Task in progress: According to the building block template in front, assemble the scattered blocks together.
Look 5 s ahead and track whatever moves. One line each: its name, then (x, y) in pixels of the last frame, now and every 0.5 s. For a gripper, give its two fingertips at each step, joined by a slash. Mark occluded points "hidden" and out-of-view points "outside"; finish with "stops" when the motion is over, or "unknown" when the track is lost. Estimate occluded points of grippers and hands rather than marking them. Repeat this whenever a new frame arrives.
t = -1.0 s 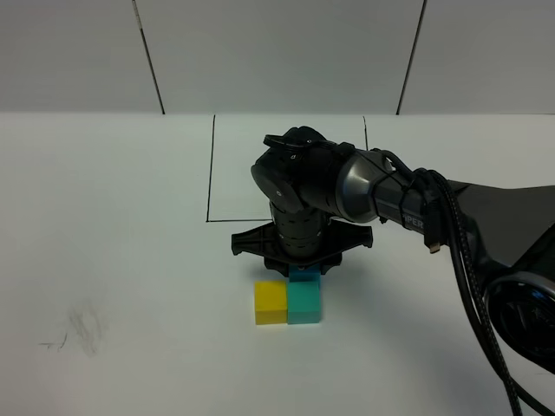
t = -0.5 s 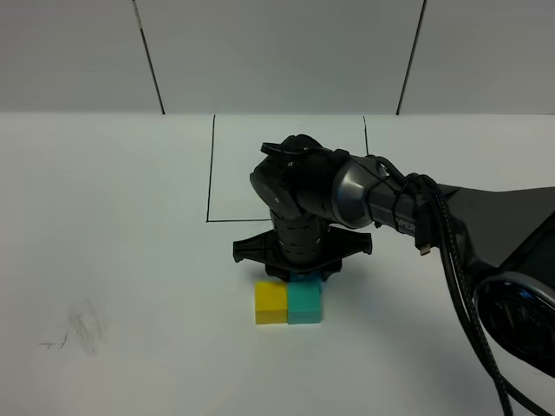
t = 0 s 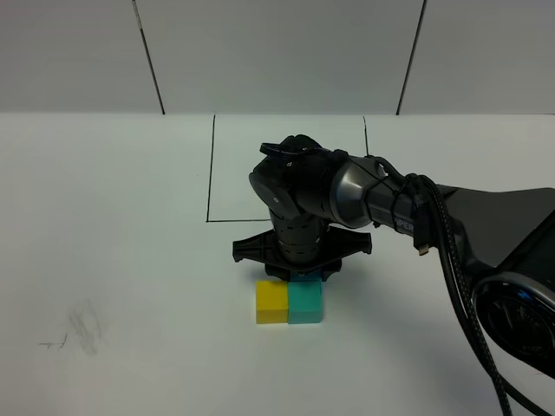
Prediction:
black robot gripper: (288, 279)/(323, 278) (287, 279)/(322, 278) (287, 279)/(322, 278) (286, 279)/(321, 279) (286, 279)/(320, 279) (282, 281)/(321, 280) (272, 281)/(329, 276) (267, 220)/(331, 207) (339, 96)/(399, 71) (476, 32)/(513, 7) outside

